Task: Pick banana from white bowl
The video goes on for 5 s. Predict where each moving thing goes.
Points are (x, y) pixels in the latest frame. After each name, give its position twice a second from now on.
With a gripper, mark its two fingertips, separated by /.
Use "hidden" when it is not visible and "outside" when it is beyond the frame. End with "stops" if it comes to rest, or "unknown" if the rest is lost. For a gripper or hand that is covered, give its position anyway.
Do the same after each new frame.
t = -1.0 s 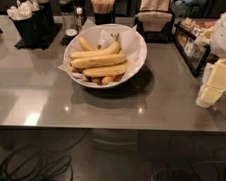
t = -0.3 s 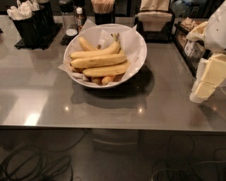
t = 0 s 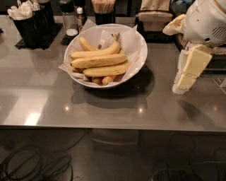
robot gripper with padded fingers: (178, 91)/(164, 31) (163, 83)/(146, 26) (151, 79)/(134, 25) (141, 76)/(126, 27) (132, 72)/(120, 34) (125, 67)/(117, 42) (116, 67)/(107, 42) (111, 66)/(101, 44) (108, 68)/(100, 47) (107, 69)/(100, 50) (105, 66)/(101, 54)

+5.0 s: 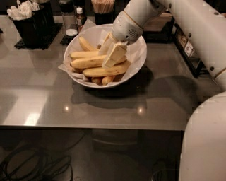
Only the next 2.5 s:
yellow banana: (99, 62) (100, 61) (101, 60) (106, 63) (112, 66) (116, 68)
robot gripper with padded fingers: (105, 66)/(101, 54) (106, 65)/(102, 53) (106, 64)/(102, 53) (113, 67)/(109, 54) (120, 70)/(116, 56) (125, 72)/(120, 57)

